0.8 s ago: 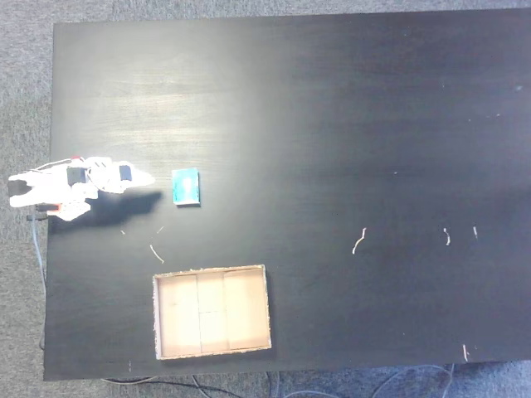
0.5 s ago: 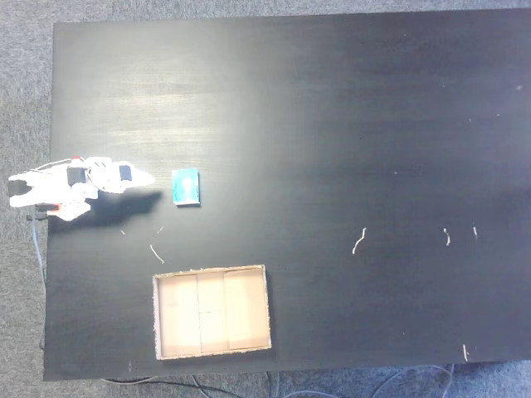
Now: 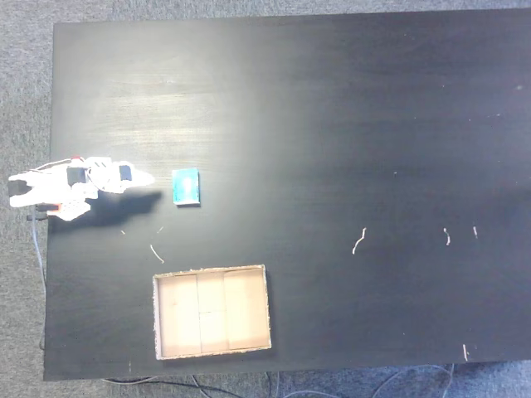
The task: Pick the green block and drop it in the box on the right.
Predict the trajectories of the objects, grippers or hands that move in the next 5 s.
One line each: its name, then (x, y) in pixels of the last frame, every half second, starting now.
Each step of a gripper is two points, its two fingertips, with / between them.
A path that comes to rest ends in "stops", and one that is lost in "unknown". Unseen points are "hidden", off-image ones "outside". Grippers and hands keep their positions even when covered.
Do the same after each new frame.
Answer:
small blue-green block: (186, 187) (186, 187) (184, 187) (176, 198) (162, 253) (186, 308) (196, 314) stops
gripper: (158, 179)/(158, 179) (166, 192)/(148, 192) (168, 197)/(140, 199) (177, 196)/(161, 197) (152, 275)/(146, 272) (181, 314)/(168, 306) (157, 219)/(147, 216) (160, 190)/(160, 190) (157, 175)/(157, 175) stops

